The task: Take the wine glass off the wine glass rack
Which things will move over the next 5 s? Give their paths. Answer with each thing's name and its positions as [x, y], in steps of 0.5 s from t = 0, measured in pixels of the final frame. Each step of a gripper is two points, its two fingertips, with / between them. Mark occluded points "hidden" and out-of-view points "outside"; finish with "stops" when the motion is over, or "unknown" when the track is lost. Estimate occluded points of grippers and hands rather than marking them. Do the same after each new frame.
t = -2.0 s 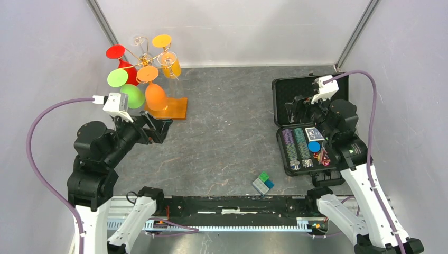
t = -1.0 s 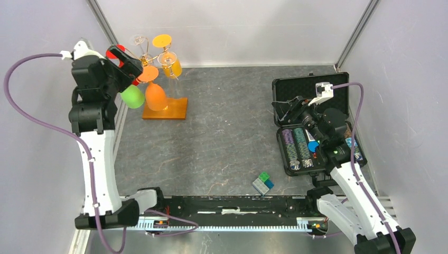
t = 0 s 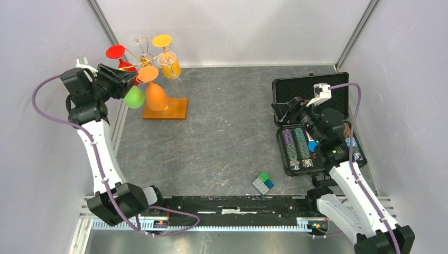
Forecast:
orange wine glass: [153, 90] [153, 90] [152, 91] [149, 88] [146, 86] [147, 82] [149, 78] [164, 74] [193, 84] [197, 91] [199, 92]
robot's left gripper: [134, 80]/[136, 73] [137, 78]/[137, 73] [144, 76]/[144, 72] [145, 74]/[145, 74] [142, 74]/[142, 74] [136, 70]/[136, 70] [141, 64]/[141, 64] [155, 59]/[155, 59] [180, 77]/[180, 77] [176, 85]/[176, 85] [171, 87]/[171, 87]
robot's right gripper: [273, 103]/[286, 102] [272, 104]/[285, 104] [272, 106]/[284, 105] [273, 106]/[285, 106] [275, 106]/[288, 106] [275, 106]/[288, 107] [274, 107]/[289, 107] [269, 111]/[283, 107] [256, 120]/[262, 113] [227, 123]/[228, 114] [215, 106]/[212, 97]

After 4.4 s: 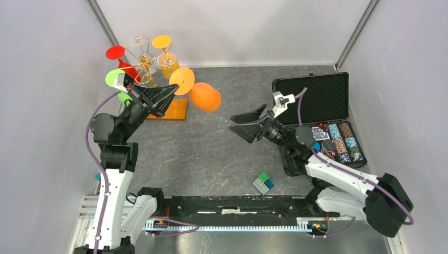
orange wine glass: [197, 91] [199, 91] [201, 92] [212, 83] [240, 89] [255, 98] [255, 96] [252, 95] [246, 96] stops
robot's left gripper: [177, 84]/[177, 84] [171, 87]/[171, 87] [170, 85]/[169, 85] [179, 91]/[166, 81] [169, 101]/[180, 97] [164, 113]/[179, 107] [167, 117]/[182, 111] [169, 118]/[184, 111] [166, 112]/[181, 105] [153, 89]/[170, 80] [152, 63]/[162, 54]
robot's right gripper: [230, 125]/[231, 116] [216, 106]/[214, 97] [208, 107]/[207, 106] [217, 96]/[217, 96] [238, 93]/[238, 93] [253, 106]/[253, 106] [252, 102]/[252, 102] [250, 101]/[254, 97] [244, 94]/[255, 86] [252, 100]/[263, 93] [257, 123]/[264, 119]

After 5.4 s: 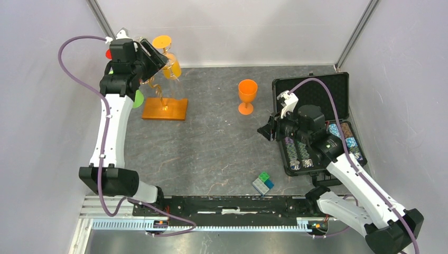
clear champagne flute: [173, 76] [173, 76] [172, 77] [172, 79] [171, 80] [171, 82] [172, 83] [166, 85] [166, 84] [164, 82] [167, 77]
robot's left gripper: [155, 68]/[166, 58] [154, 63]/[158, 57] [163, 60]/[167, 53] [164, 61]/[164, 61] [163, 62]/[164, 59] [162, 64]/[163, 61] [161, 66]/[161, 64] [160, 62]/[160, 62] [161, 57]/[161, 57] [155, 59]/[155, 59] [151, 53]/[151, 53]
robot's right gripper: [258, 129]/[264, 125] [254, 132]/[260, 129] [252, 132]/[258, 129] stops

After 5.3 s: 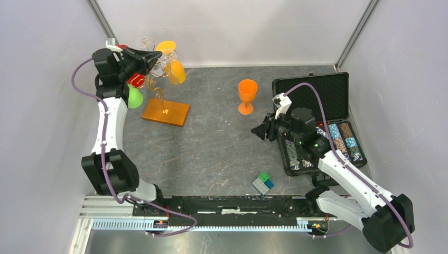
clear champagne flute: [170, 74] [188, 80] [205, 90] [208, 108] [207, 116] [221, 111] [234, 104] [236, 101] [233, 97] stops
robot's left gripper: [161, 52]/[161, 52] [177, 53]/[177, 53] [197, 70]/[197, 70] [200, 94]/[200, 94] [199, 99]/[199, 99] [199, 104]/[197, 97] [198, 117]/[198, 106] [204, 120]/[205, 112] [212, 115]/[211, 110] [213, 107]/[213, 107] [213, 107]/[213, 106]
robot's right gripper: [252, 129]/[256, 127] [245, 133]/[254, 126] [229, 124]/[237, 108] [212, 117]/[219, 99] [202, 115]/[204, 108] [201, 110]/[201, 110] [242, 92]/[242, 92] [245, 83]/[245, 83] [247, 81]/[247, 81] stops

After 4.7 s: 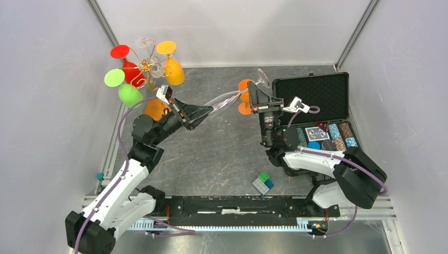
clear champagne flute: [233, 97] [234, 98] [234, 99] [234, 95] [223, 93] [212, 92] [215, 92] [220, 97] [225, 101] stops
robot's left gripper: [212, 107]/[212, 107] [213, 107]/[213, 106] [213, 106]/[213, 106] [213, 99]/[213, 99] [209, 88]/[209, 88] [206, 92]/[206, 92] [220, 87]/[220, 87] [224, 93]/[224, 93] [225, 90]/[229, 90] [214, 79]/[234, 81] [146, 63]/[170, 57]
robot's right gripper: [249, 82]/[249, 82] [250, 83]/[250, 83] [253, 86]/[253, 87] [251, 87]/[250, 88] [252, 92]/[251, 92] [262, 103]/[266, 101] [266, 124]/[277, 123] [270, 132]/[281, 133] stops

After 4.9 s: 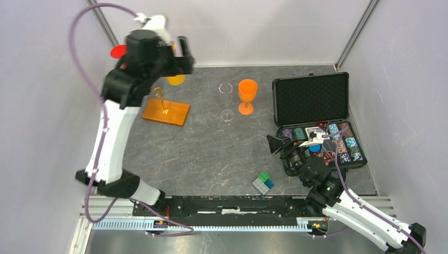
green wine glass: [125, 89] [125, 89] [125, 89] [125, 89] [125, 89] [123, 89] [119, 88] [120, 82] [125, 74] [130, 83] [116, 79]
robot's left gripper: [169, 61]/[192, 59] [97, 93]/[113, 75] [108, 98]/[112, 78] [115, 90]/[114, 76] [117, 86]/[116, 80] [116, 82]/[116, 82] [115, 79]/[115, 79] [112, 71]/[112, 71] [120, 63]/[120, 63] [125, 72]/[125, 72] [110, 69]/[110, 69]

